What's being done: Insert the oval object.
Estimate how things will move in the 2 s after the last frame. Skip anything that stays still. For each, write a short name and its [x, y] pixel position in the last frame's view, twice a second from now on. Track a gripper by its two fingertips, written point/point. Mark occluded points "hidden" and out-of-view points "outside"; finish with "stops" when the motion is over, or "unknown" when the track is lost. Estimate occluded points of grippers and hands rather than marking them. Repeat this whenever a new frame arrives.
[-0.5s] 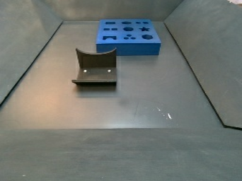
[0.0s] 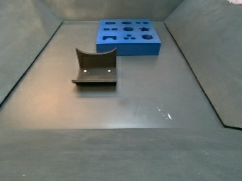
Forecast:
light blue oval peg: hidden [127, 0] [126, 10] [128, 12] [129, 21]
robot gripper: outside outside [119, 7]/[132, 7] [121, 9]/[134, 9] [123, 19]/[135, 19]

